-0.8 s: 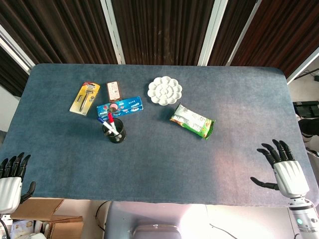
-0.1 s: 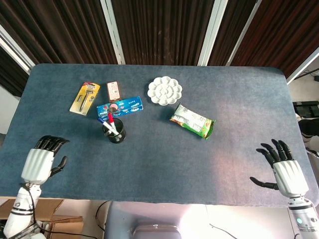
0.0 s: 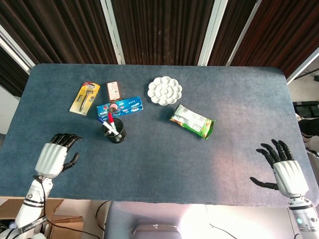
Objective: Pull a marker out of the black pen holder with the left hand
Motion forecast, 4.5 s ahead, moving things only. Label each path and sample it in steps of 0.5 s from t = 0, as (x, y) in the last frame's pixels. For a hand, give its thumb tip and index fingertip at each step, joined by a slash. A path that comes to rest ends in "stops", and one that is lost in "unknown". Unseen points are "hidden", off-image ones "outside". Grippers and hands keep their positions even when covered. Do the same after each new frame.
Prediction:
black-capped white marker: (112, 132) (112, 132) (112, 132) (112, 132) (103, 132) (111, 136) (127, 132) (133, 133) (133, 141) (134, 146)
left robot hand: (78, 153)/(82, 138) (97, 144)/(100, 131) (105, 136)/(106, 128) (106, 132)/(107, 128) (96, 135)/(98, 132) (103, 141)/(105, 137) (123, 135)/(126, 132) (136, 132)/(138, 117) (104, 144)/(106, 119) (80, 152)/(82, 124)

